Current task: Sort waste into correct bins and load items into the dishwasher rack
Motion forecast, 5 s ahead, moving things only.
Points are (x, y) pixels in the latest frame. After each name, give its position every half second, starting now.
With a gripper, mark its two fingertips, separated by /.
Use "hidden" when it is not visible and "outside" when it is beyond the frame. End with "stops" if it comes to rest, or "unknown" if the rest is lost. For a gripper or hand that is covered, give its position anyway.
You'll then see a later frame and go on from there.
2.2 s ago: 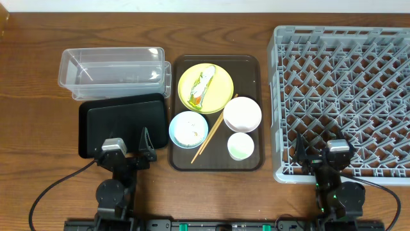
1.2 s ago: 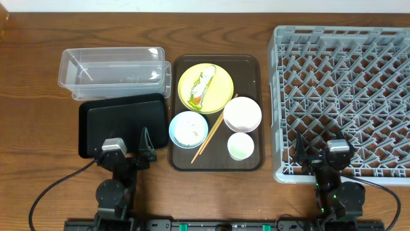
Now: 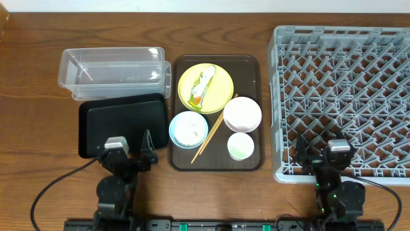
green and white snack wrapper: (201, 87) (201, 87) (201, 87) (201, 87) (201, 87) (201, 87) hidden hidden (141, 64) (131, 68) (135, 74)
robot's left gripper: (118, 136)/(147, 132) (120, 127)/(151, 122) (129, 124)/(160, 120) (152, 81)/(182, 84) (189, 70)/(214, 78) (196, 84)/(212, 89) (202, 92)/(203, 92) (201, 76)/(202, 76) (142, 57)/(143, 56) (124, 69)/(135, 61) (155, 85)/(168, 81)
robot's right gripper: (298, 133)/(335, 131) (304, 127)/(342, 126) (301, 122)/(336, 121) stops

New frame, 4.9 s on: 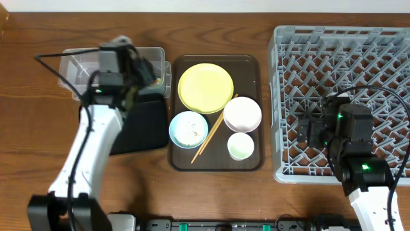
light blue bowl: (188, 130) (188, 130) (188, 130) (188, 127) (172, 118) (149, 116) (145, 116) (143, 115) (142, 112) (140, 107) (155, 112)
rice leftovers: (188, 133) (188, 133) (188, 133) (188, 131) hidden (145, 121) (135, 130) (137, 132) (139, 131) stops
robot's left gripper: (141, 74)/(154, 69) (193, 110)/(206, 110) (204, 128)/(215, 129) (206, 132)/(208, 132) (196, 115)/(197, 115) (161, 109)/(162, 109) (146, 106)/(146, 106) (138, 101)/(137, 100) (137, 100)/(137, 99) (135, 95)/(135, 95) (138, 93)/(138, 93)

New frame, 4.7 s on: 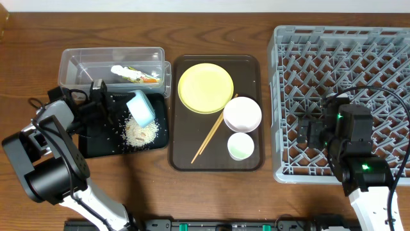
light blue bowl: (141, 108) (164, 115) (183, 121) (189, 125) stops
white cup: (240, 146) (240, 146) (240, 146) (240, 146) (240, 146) (238, 147) (237, 143) (241, 125) (244, 107) (247, 96) (248, 97)
robot's left gripper: (135, 95)/(135, 94) (157, 94)/(157, 94) (202, 125)/(202, 125) (199, 126)/(207, 128) (205, 114)/(219, 118) (223, 134)/(236, 139) (225, 143)/(226, 144) (211, 85)/(212, 85) (231, 92)/(232, 91) (242, 101)/(243, 100) (242, 101)/(243, 101)
robot's right gripper: (299, 120)/(335, 120) (299, 120)/(335, 120) (299, 120)/(335, 120) (299, 120)/(335, 120) (299, 120)/(335, 120) (299, 120)/(335, 120) (299, 119)/(335, 119) (280, 106)/(311, 100) (250, 112)/(262, 93) (246, 109)/(251, 90) (243, 109)/(247, 93)

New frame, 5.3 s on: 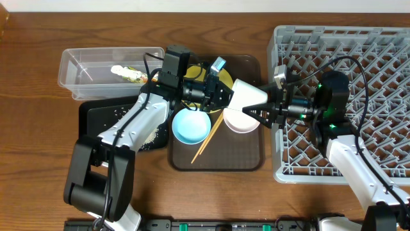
white cup: (248, 96) (250, 94) (285, 94) (331, 109) (335, 120) (332, 122) (332, 124) (332, 124) hidden hidden (332, 124)
pale pink bowl: (242, 115) (242, 115) (242, 115) (242, 115) (242, 115) (242, 115) (242, 115) (242, 115) (242, 115) (242, 107) (274, 60)
robot's left gripper: (242, 101)/(243, 101) (234, 100)/(241, 95) (182, 97)/(195, 95) (162, 93)/(178, 90) (161, 94)/(177, 92) (161, 94)/(177, 92) (151, 106)/(168, 103) (125, 119)/(142, 111) stops
robot's right gripper: (243, 108)/(247, 94) (245, 104)/(251, 93) (279, 102)/(294, 100) (330, 114)/(352, 119) (327, 120)/(347, 125) (318, 119)/(351, 128) (312, 96)/(344, 102) (249, 91)/(265, 80) (244, 108)/(253, 101) (254, 103)/(254, 103) (299, 47)/(299, 47)

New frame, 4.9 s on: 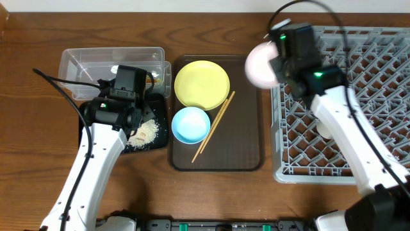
pale pink bowl: (265, 65) (332, 30) (321, 41) (317, 46) (314, 44) (316, 36) (316, 39) (307, 46) (295, 57) (293, 60) (291, 61)
robot's left gripper: (122, 120)/(141, 110) (122, 120)/(141, 110) (122, 120)/(141, 110) (122, 120)/(141, 110) (122, 120)/(141, 110) (122, 120)/(141, 110) (122, 121)/(141, 110) (122, 121)/(141, 111) (122, 121)/(141, 111) (109, 130)/(128, 119) (100, 133)/(118, 120)
robot's right gripper: (290, 53)/(290, 53) (343, 26)/(343, 26) (331, 39)/(331, 39) (325, 53)/(325, 53) (324, 47)/(324, 47) (330, 36)/(330, 36) (324, 41)/(324, 41) (312, 54)/(312, 54) (286, 73)/(302, 70) (248, 73)/(266, 69) (204, 117)/(217, 112)

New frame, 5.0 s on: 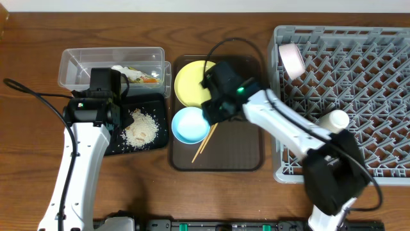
light blue bowl: (191, 126) (194, 127) (238, 78) (291, 63) (344, 48) (357, 45) (345, 49) (337, 51) hidden (332, 66) (332, 66)
robot's right gripper: (204, 117)/(217, 112) (211, 122)/(211, 122) (259, 73)/(259, 73) (355, 28)/(355, 28) (383, 35)/(383, 35) (368, 42)/(368, 42) (357, 44)/(358, 44) (328, 63)/(338, 61) (286, 63)/(300, 62) (229, 107)/(242, 105) (219, 126)/(231, 125)

